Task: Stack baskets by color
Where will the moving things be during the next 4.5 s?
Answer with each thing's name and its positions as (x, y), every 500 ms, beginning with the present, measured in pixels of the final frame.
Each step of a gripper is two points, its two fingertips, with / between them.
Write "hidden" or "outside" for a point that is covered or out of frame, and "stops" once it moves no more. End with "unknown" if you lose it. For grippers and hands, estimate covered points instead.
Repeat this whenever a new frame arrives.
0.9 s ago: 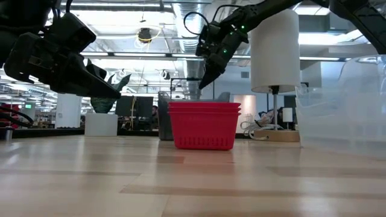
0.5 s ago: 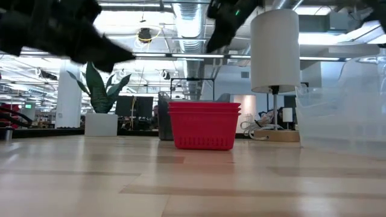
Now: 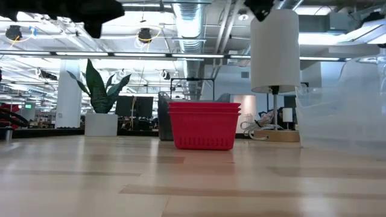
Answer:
robot's left gripper: (125, 12)/(123, 8) (104, 16)/(102, 11) (100, 43)/(98, 39) (100, 54)/(97, 50) (99, 57)/(97, 53) stops
robot's right gripper: outside/(246, 5) outside/(255, 2) (277, 25)/(277, 26) (296, 51)/(296, 51) (299, 71)/(298, 73) stops

